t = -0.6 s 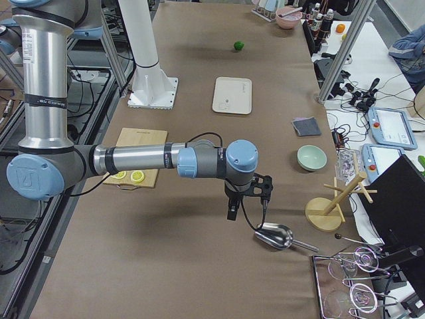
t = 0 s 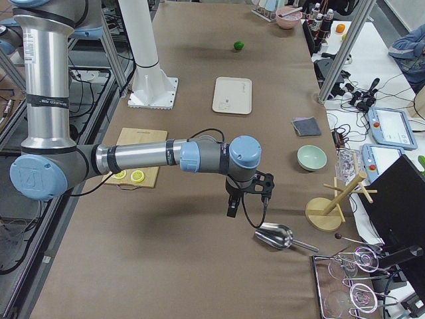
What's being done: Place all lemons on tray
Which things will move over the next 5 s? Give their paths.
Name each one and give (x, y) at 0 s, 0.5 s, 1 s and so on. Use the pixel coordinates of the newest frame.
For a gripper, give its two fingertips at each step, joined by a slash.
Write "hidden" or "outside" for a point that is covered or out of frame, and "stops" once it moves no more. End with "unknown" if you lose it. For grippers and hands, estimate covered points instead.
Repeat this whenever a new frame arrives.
robot's left gripper: outside (240, 0)/(239, 6) (245, 13)/(245, 18) (246, 27)/(247, 33) (239, 39)/(240, 45) (238, 40)/(238, 46) (238, 40)/(238, 46) (238, 41)/(238, 47) (238, 42)/(238, 45) (242, 35)/(243, 37) (242, 46)/(243, 48)
robot's right gripper: (236, 190)/(232, 213) (236, 179)/(232, 200) (236, 153)/(231, 171) (232, 135)/(229, 151) (229, 138)/(228, 153) (230, 148)/(231, 163) (232, 152)/(232, 168) (232, 149)/(233, 164) (232, 150)/(232, 165) stops

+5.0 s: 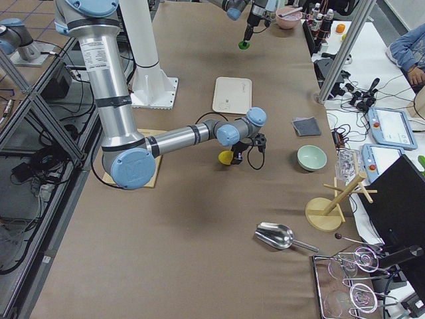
yellow lemon: (228, 158) (237, 141) (246, 125) (251, 113) (248, 108) (243, 107) (239, 105) stops
green lemon: (244, 45) (239, 61) (235, 77) (234, 83) hidden hidden hidden hidden hidden (234, 84) (234, 84)
robot's left gripper: (243, 44)/(243, 46) (239, 66)/(240, 69) (234, 78)/(235, 81) (236, 75)/(236, 80) (243, 46)/(245, 52) (250, 13)/(251, 21) outside/(245, 1) outside outside stops
robot's right gripper: (232, 153)/(232, 163) (237, 140)/(239, 150) (248, 120)/(251, 130) (254, 107)/(257, 117) (246, 101)/(249, 111) (238, 98)/(241, 107) (239, 95)/(243, 108) (248, 96)/(252, 111) (244, 107)/(247, 124) (238, 126)/(242, 144) (245, 157)/(247, 176)

